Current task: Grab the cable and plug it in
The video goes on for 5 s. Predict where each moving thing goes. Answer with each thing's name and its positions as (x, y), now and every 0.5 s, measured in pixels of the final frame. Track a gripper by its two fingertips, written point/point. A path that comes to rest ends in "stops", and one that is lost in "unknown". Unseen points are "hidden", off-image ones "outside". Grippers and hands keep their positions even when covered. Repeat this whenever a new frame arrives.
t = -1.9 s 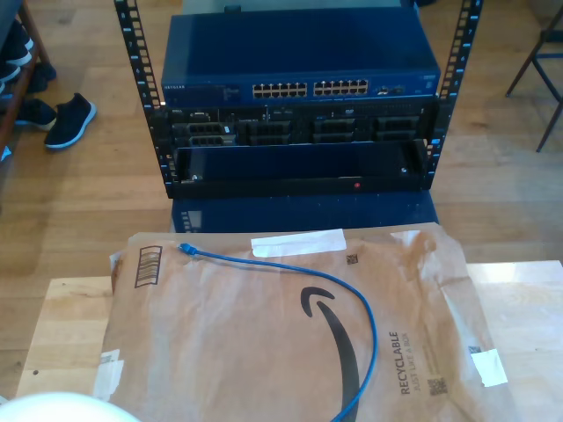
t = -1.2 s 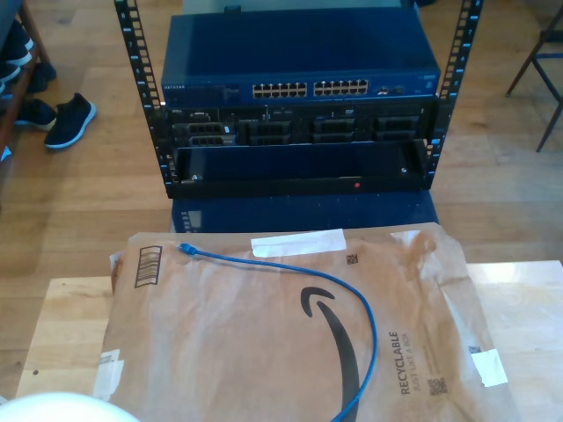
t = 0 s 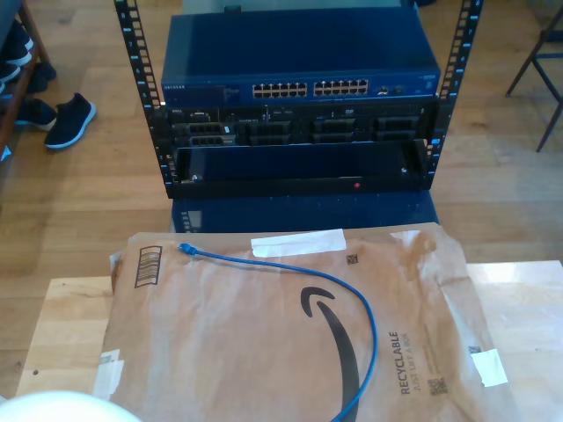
blue ethernet cable: (336, 280) (336, 280) (336, 280) (336, 280) (336, 280) (336, 280) (336, 280) (387, 280) (438, 280) (430, 283) (406, 287)
robot's left gripper: outside outside outside (35, 419)/(45, 368) (107, 344)/(108, 302) (127, 315)/(130, 274) (128, 319)/(130, 279) (126, 319)/(128, 278) (201, 225)/(201, 186) (229, 203)/(234, 161) (254, 174)/(268, 133)
robot's right gripper: outside outside outside (393, 272)/(397, 322) (250, 233)/(238, 270) (230, 239)/(224, 278) (236, 252)/(233, 280) (236, 253)/(236, 257) (359, 242)/(358, 246) (337, 220)/(336, 224) (343, 248)/(345, 253)

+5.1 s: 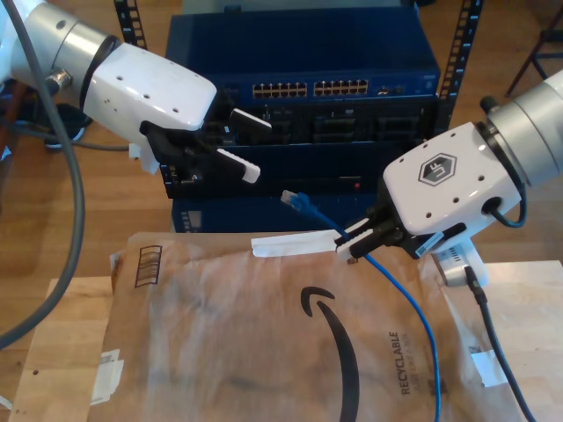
blue ethernet cable: (401, 288) (397, 278) (394, 276) (393, 277) (393, 278) (393, 279) (384, 280) stops
robot's left gripper: (250, 168)/(262, 131) (258, 183)/(269, 151) (270, 178)/(280, 156) (273, 183)/(281, 165) (275, 187)/(281, 174) (276, 180)/(279, 172) (277, 180)/(279, 173) (274, 183)/(276, 176) (275, 188)/(277, 182) (272, 197)/(274, 191) (273, 196)/(274, 191)
robot's right gripper: (344, 248)/(346, 253) (341, 225)/(342, 230) (333, 222)/(334, 226) (333, 221)/(334, 226) (333, 221)/(334, 226) (332, 222)/(333, 227) (323, 230)/(324, 234) stops

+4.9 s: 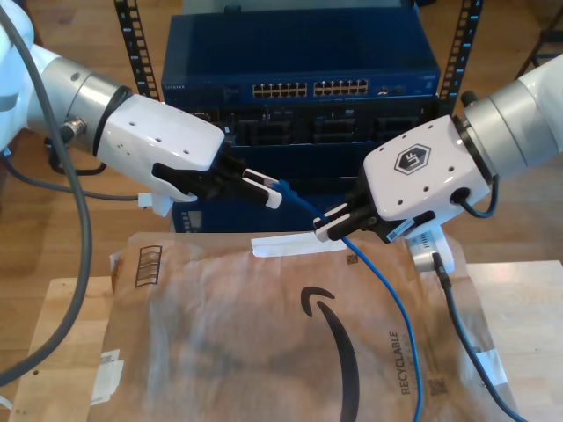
blue ethernet cable: (385, 281) (385, 281) (385, 281) (385, 282) (380, 279) (370, 272) (374, 253) (375, 240) stops
robot's left gripper: (273, 197)/(275, 191) (272, 196)/(274, 189) (269, 191)/(271, 182) (270, 191)/(271, 182) (272, 196)/(273, 191) (271, 207)/(273, 203) (227, 146)/(231, 145) (222, 139)/(227, 139) (220, 143)/(226, 143) (215, 145)/(222, 145) (213, 143)/(220, 143)
robot's right gripper: (324, 230)/(324, 235) (324, 230)/(324, 235) (323, 232)/(324, 236) (323, 233)/(324, 237) (323, 228)/(326, 240) (367, 110)/(358, 180) (339, 88)/(331, 174) (267, 109)/(267, 196) (253, 114)/(253, 191) (234, 117)/(235, 181) (234, 125)/(234, 168)

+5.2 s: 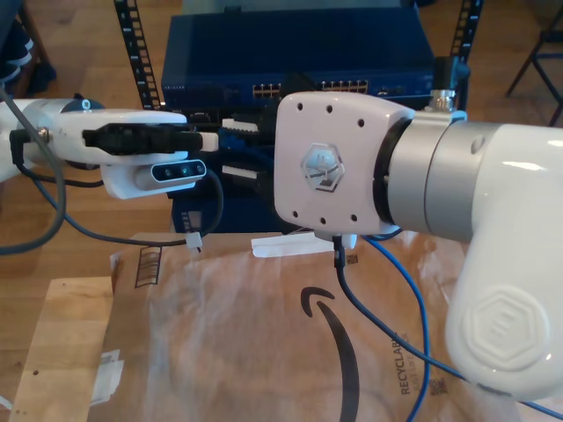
blue ethernet cable: (374, 241) (383, 239) (421, 214) (466, 295) (486, 287) (506, 279) (471, 268) (473, 270) (455, 272) (431, 271) (426, 273)
robot's left gripper: (213, 143)/(220, 143) (215, 143)/(222, 143) (134, 116)/(176, 112) outside/(28, 313) outside outside outside outside outside stops
robot's right gripper: (233, 129)/(234, 167) (232, 136)/(232, 155) (280, 92)/(279, 103) (414, 131)/(412, 139) (442, 163)/(442, 170) (437, 159)/(437, 166) (377, 138)/(378, 144) (384, 141)/(384, 148) (360, 146)/(361, 152) (335, 148)/(336, 154) (321, 147)/(322, 153)

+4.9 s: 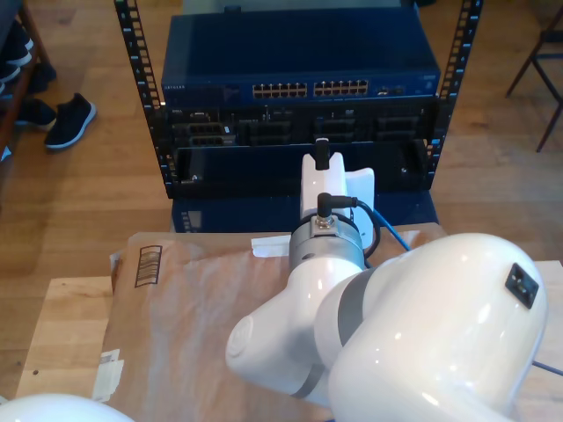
blue ethernet cable: (426, 274) (425, 268) (425, 263) (424, 257) (431, 246) (436, 239) (436, 237) (436, 235) stops
robot's right gripper: (323, 148)/(323, 154) (325, 186)/(326, 192) (315, 130)/(316, 136) (356, 121)/(356, 127) (368, 109)/(367, 115) (375, 111)/(374, 116) (371, 105)/(370, 110) (369, 100)/(368, 104) (371, 98)/(370, 103) (373, 93)/(372, 98) (373, 93)/(372, 98)

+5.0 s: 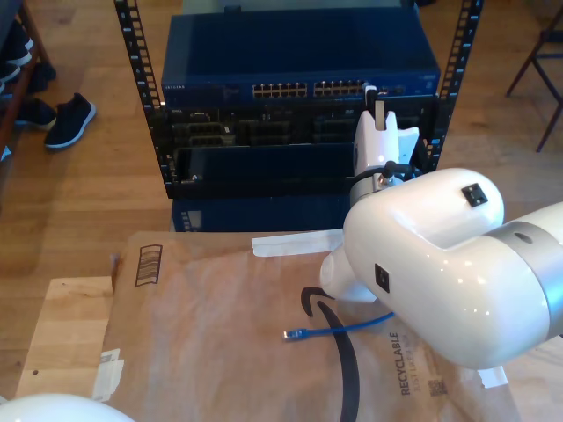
robot's right gripper: (373, 93)/(372, 98) (371, 93)/(371, 98) (371, 93)/(370, 98) (371, 92)/(370, 97) (369, 91)/(368, 96) (366, 87)/(365, 91) (366, 88)/(366, 92) (371, 92)/(369, 107) (386, 110)/(383, 132) (401, 107)/(408, 144) (515, 138)/(549, 179)

